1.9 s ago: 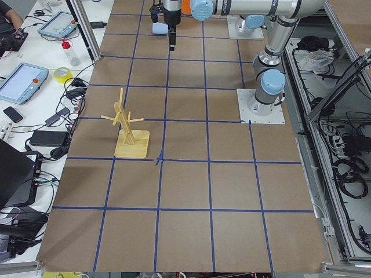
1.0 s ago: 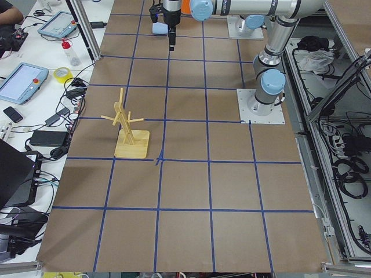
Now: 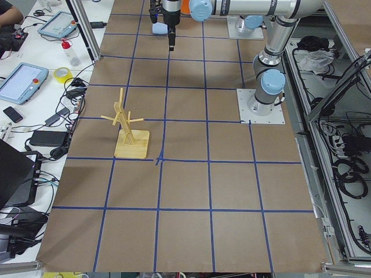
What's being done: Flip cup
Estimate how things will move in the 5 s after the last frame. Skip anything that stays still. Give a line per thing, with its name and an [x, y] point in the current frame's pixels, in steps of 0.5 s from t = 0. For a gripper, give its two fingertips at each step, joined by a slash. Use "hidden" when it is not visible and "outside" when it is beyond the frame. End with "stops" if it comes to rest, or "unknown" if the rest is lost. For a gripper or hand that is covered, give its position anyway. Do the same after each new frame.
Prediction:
light blue cup: [161, 28] [161, 28] [161, 28] [161, 28] [161, 28] [161, 28] [160, 27] [160, 32] [161, 40] [163, 47] [164, 53]
robot's right gripper: [153, 17]/[154, 9] [152, 26]/[154, 19] [154, 30]/[156, 22] [155, 32]/[157, 24] [155, 33]/[157, 26] [156, 34]/[157, 26] [155, 34]/[156, 27] [153, 34]/[153, 28] [162, 49]/[157, 41] [169, 56]/[159, 51] [171, 63]/[160, 61]

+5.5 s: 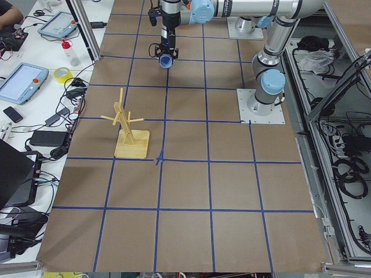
robot's left gripper: [171, 54]/[169, 43] [171, 54]/[170, 43] [171, 54]/[170, 43] [171, 54]/[170, 43] [171, 54]/[169, 43] [170, 56]/[168, 45] [163, 61]/[161, 48] [158, 66]/[157, 53] [161, 65]/[160, 52] [163, 66]/[162, 53] [165, 64]/[164, 51]
robot's right gripper: [171, 65]/[160, 63] [171, 66]/[160, 65] [172, 66]/[160, 65] [169, 60]/[156, 58] [167, 47]/[154, 43] [165, 27]/[154, 21] [169, 3]/outside outside outside outside outside

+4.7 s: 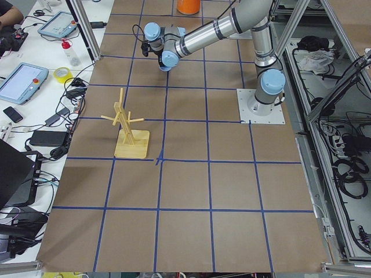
light blue cup: [166, 63] [166, 63] [165, 62] [163, 60] [159, 58] [152, 58] [147, 68] [143, 78] [138, 88] [138, 91] [139, 91]
robot's left gripper: [163, 65]/[162, 52] [165, 65]/[164, 52] [164, 62]/[163, 54] [161, 57]/[160, 54] [158, 55]/[158, 54] [150, 52]/[150, 52] [138, 63]/[139, 62] [138, 75]/[138, 74] [138, 82]/[138, 81] [139, 85]/[139, 84] [139, 86]/[139, 85]

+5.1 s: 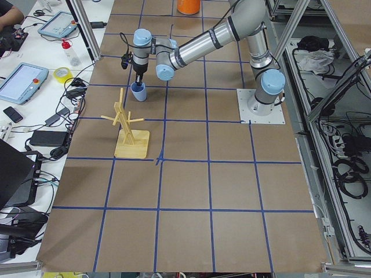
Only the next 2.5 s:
robot's left gripper: [139, 86]/[139, 85] [140, 85]/[142, 77] [146, 72]/[147, 60] [157, 58]/[159, 46] [168, 54]/[169, 42] [172, 51]/[171, 40]

